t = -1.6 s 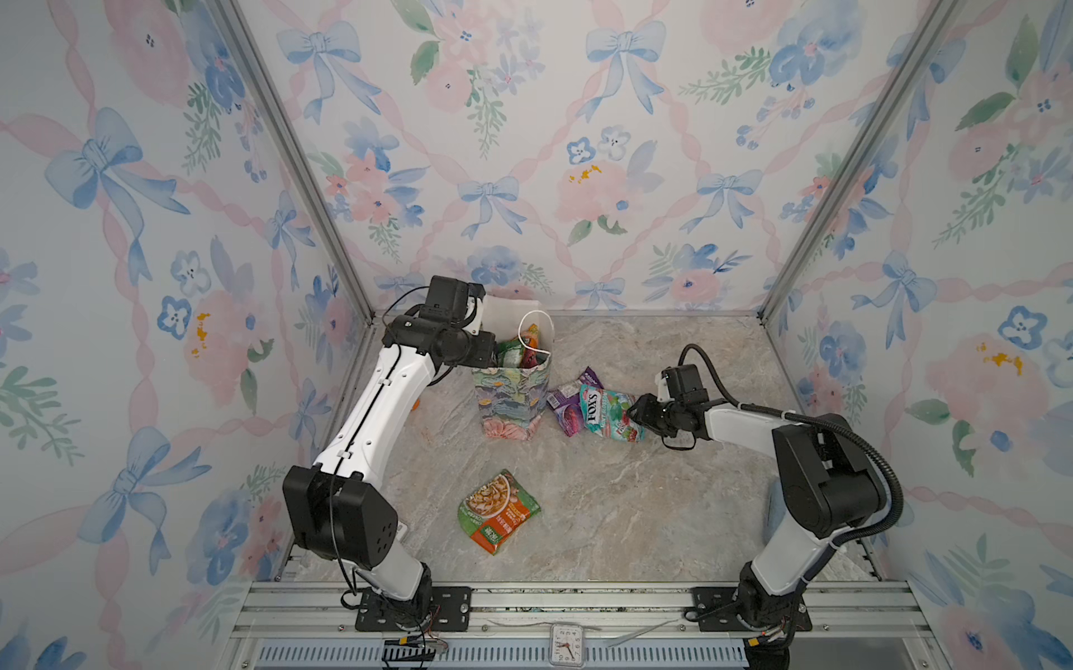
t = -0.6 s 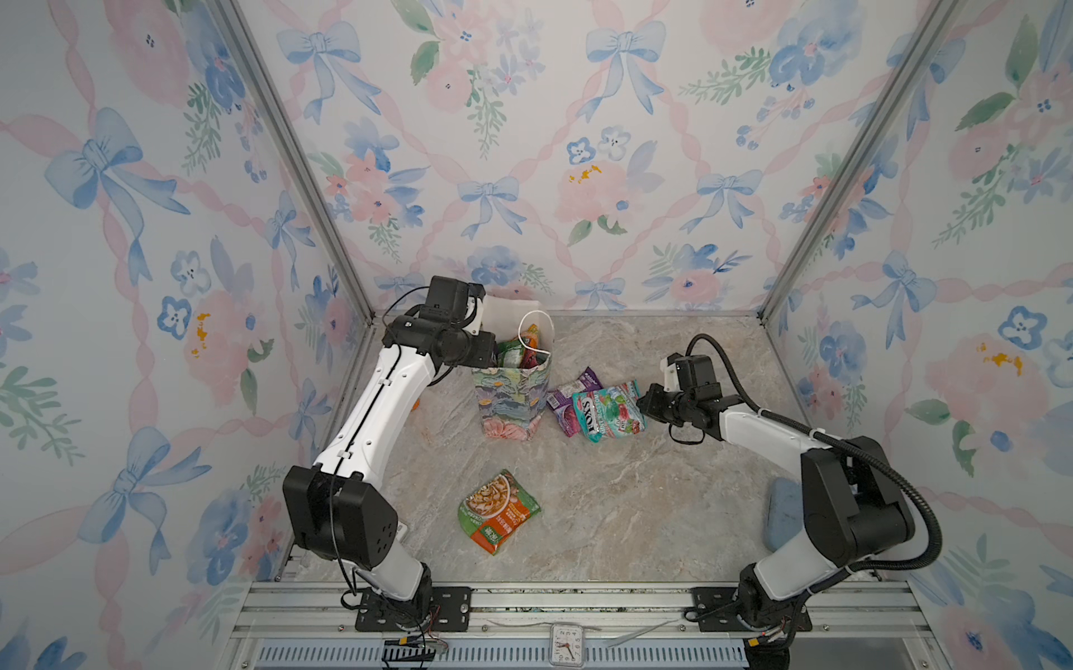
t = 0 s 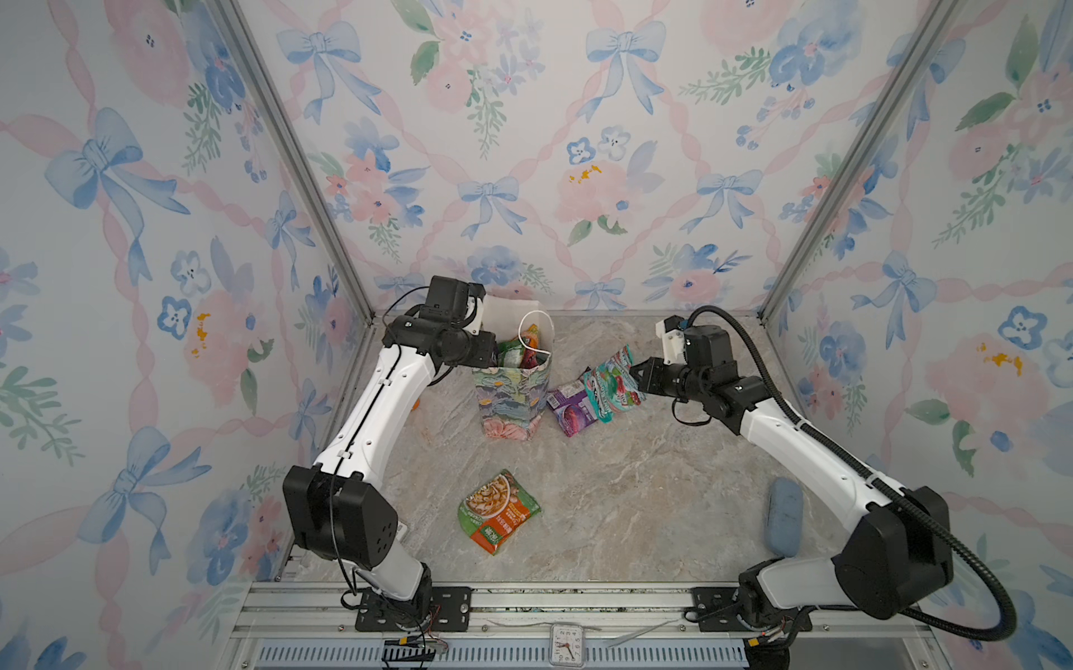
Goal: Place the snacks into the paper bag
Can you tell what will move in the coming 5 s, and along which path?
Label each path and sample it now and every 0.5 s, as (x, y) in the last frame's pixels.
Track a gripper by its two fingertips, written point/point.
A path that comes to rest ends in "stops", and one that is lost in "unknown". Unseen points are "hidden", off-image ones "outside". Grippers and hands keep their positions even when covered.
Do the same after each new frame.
teal candy packet: (610, 385) (595, 343) (580, 300) (547, 281) (515, 360) stops
robot's right gripper: (630, 371)/(631, 371) (619, 329)/(620, 329) (600, 281)/(600, 281) (560, 242)/(561, 242) (537, 250)/(538, 250) (545, 300)/(552, 298) (540, 333)/(558, 324) (541, 348)/(559, 340) (549, 349)/(550, 349) (568, 347)/(576, 347) (552, 321)/(572, 316)

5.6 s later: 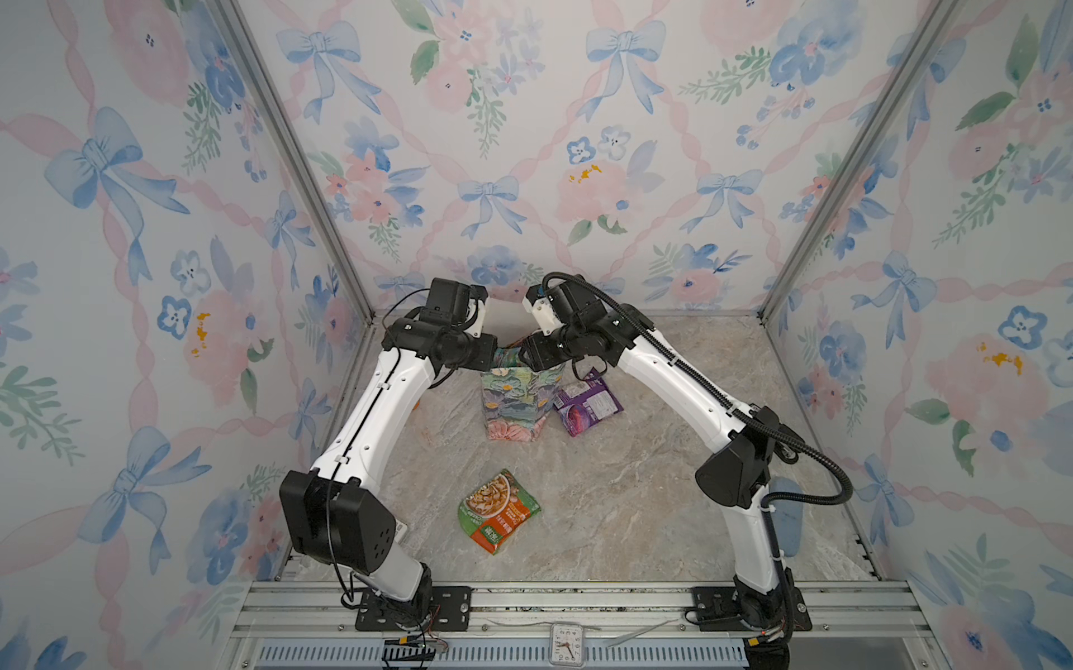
robot's right gripper: (520, 357)/(542, 348) (517, 345)/(541, 338) (504, 338)/(528, 336) (509, 316)/(527, 317) (510, 306)/(542, 308) (511, 316)/(544, 329) (510, 312)/(543, 329) (502, 319)/(536, 337) (505, 319)/(539, 337) (502, 317)/(536, 336) (495, 307)/(527, 324)

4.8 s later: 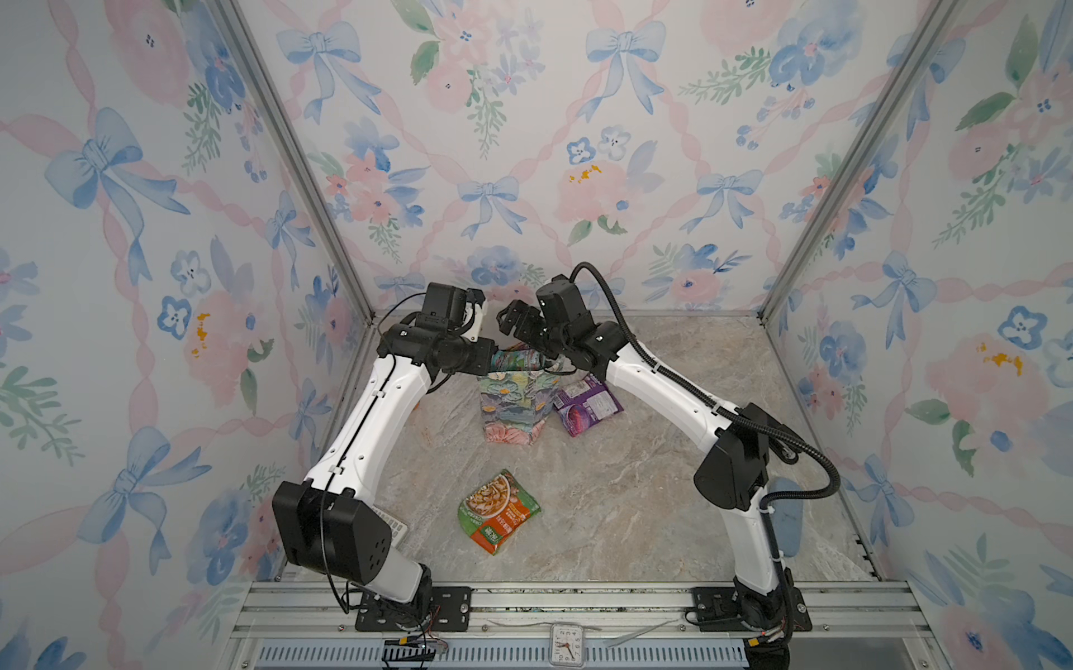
teal candy packet: (518, 363) (518, 363) (518, 363) (518, 363) (518, 365) (520, 367) (528, 367) (536, 369) stops
robot's left gripper: (483, 357)/(484, 357) (483, 357)/(484, 357) (483, 357)/(484, 357) (484, 357)/(484, 357) (486, 359)/(487, 359) (488, 359)/(488, 359) (499, 355)/(499, 355) (511, 356)/(511, 356) stops
robot's right gripper: (500, 314)/(533, 333) (495, 306)/(527, 321) (498, 326)/(536, 336) (501, 313)/(540, 327) (502, 315)/(539, 332) (509, 321)/(546, 339) (523, 325)/(558, 344) (542, 333)/(576, 354) (546, 334)/(579, 355) (536, 336)/(568, 356) (530, 320)/(557, 340)

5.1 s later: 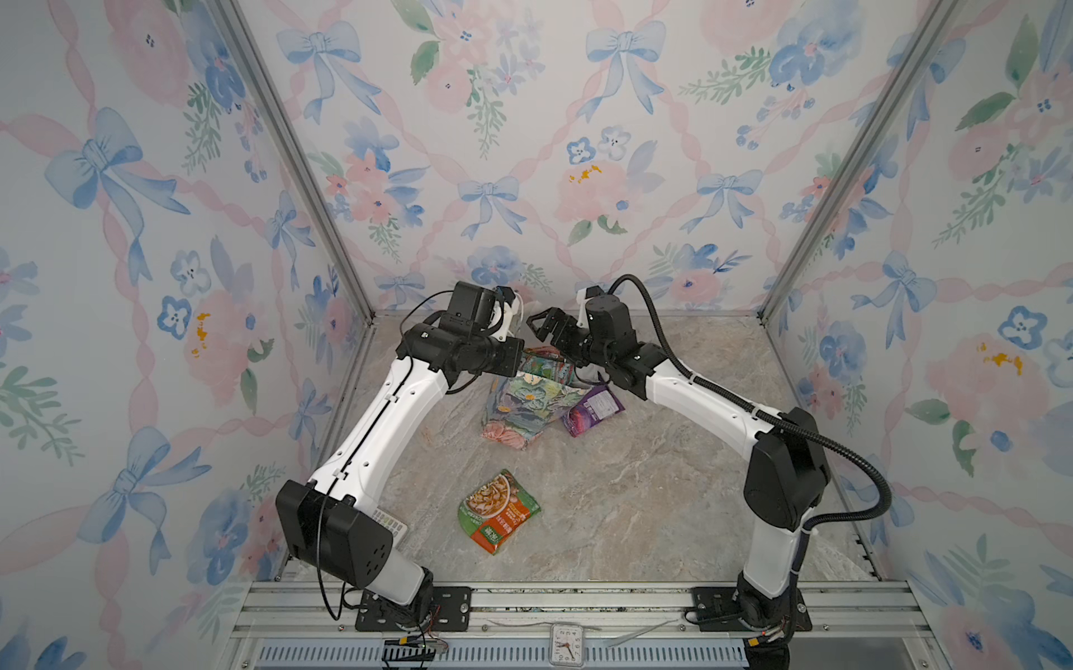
teal candy packet: (542, 370) (542, 370) (542, 370) (542, 370) (542, 370) (541, 371) (538, 373) (536, 376) (532, 374) (525, 367) (504, 377)
floral paper bag: (536, 380) (536, 380) (536, 380) (536, 380) (536, 380) (536, 381) (533, 383) (531, 386) (527, 387) (521, 382) (500, 383)
robot's left gripper: (518, 357)/(518, 357) (514, 355)/(515, 355) (516, 356)/(516, 356) (518, 357)/(519, 357) (518, 357)/(519, 357) (518, 357)/(518, 358) (513, 358)/(513, 359) (495, 361)/(495, 361) (483, 361)/(484, 361) (467, 356)/(468, 356) (459, 352)/(460, 352)
robot's right gripper: (529, 320)/(556, 339) (541, 308)/(572, 311) (570, 337)/(588, 324) (564, 352)/(574, 336) (568, 358)/(576, 342) (566, 357)/(570, 347) (559, 349)/(560, 348) (561, 340)/(561, 339) (551, 329)/(551, 328) (542, 312)/(543, 311) (551, 310)/(558, 303)

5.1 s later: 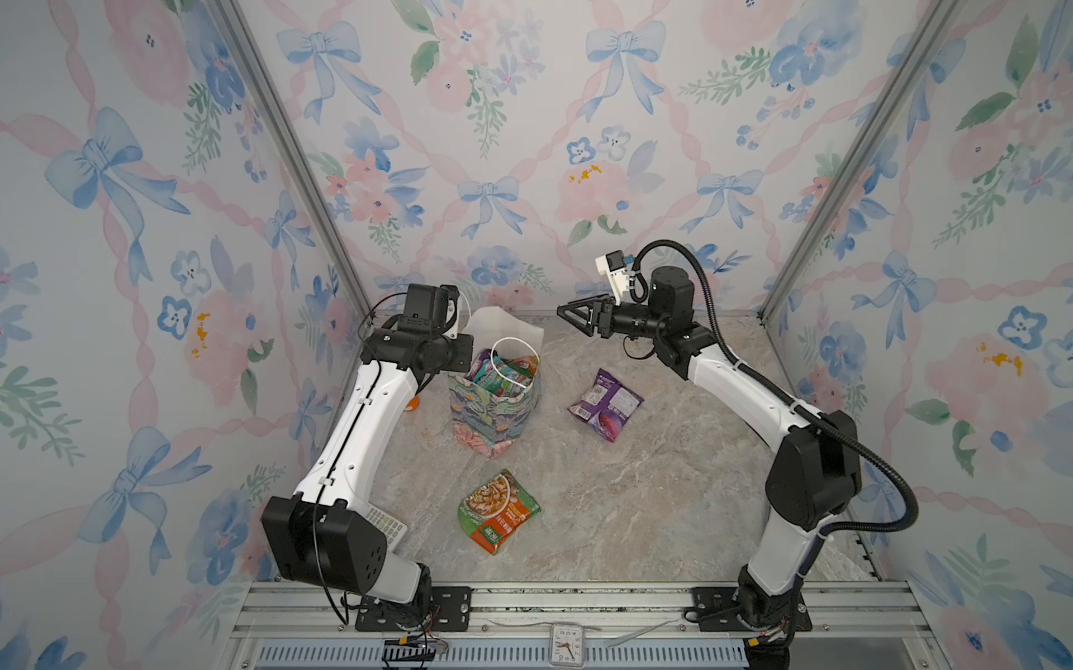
purple snack packet: (607, 405) (607, 405) (606, 405) (605, 405) (600, 400) (598, 396) (605, 389) (599, 373) (593, 329) (571, 288) (523, 278)
robot's right gripper: (558, 310)/(568, 305) (615, 380)/(643, 387) (616, 399)/(643, 412) (610, 405)/(634, 422) (607, 405)/(627, 422) (616, 408)/(617, 410) (615, 384)/(616, 384) (603, 366)/(604, 367) (597, 315)/(598, 315) (573, 268)/(574, 269) (522, 264)/(523, 264)

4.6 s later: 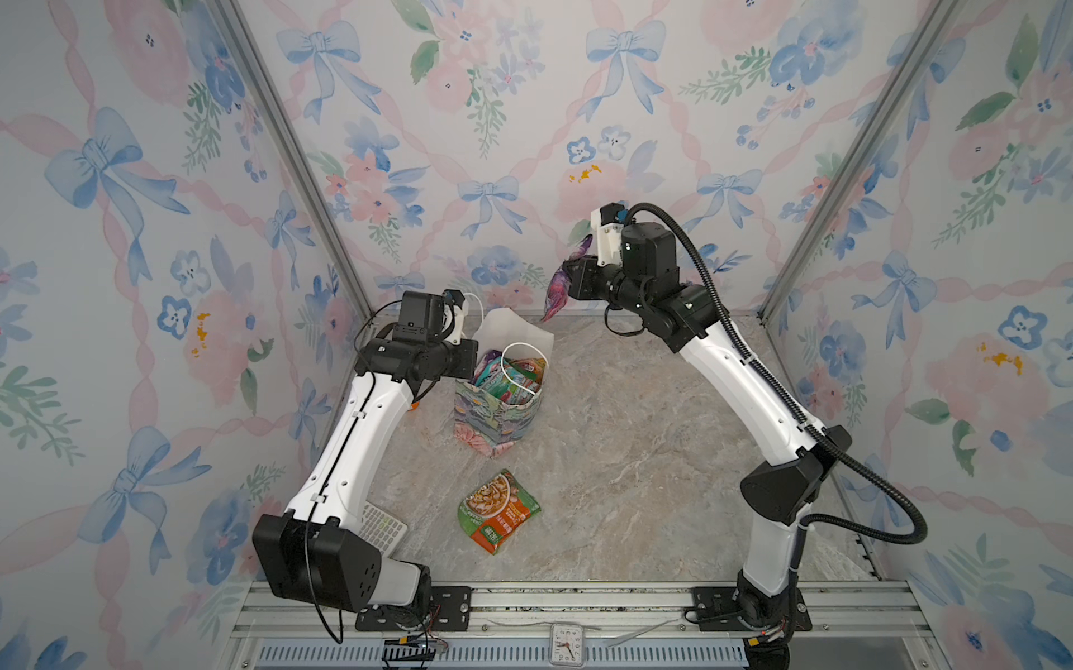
purple snack packet: (567, 280) (519, 285) (501, 315) (495, 333) (494, 349) (496, 362) (503, 371) stops
robot's right gripper: (563, 266)/(564, 266) (516, 270)/(517, 270) (498, 300)/(499, 300) (488, 321)/(489, 320) (485, 334)/(487, 333) (491, 351)/(492, 350) (501, 350)/(502, 350) (484, 317)/(513, 310) (530, 387)/(560, 376) (521, 488)/(541, 475) (510, 496)/(529, 483)

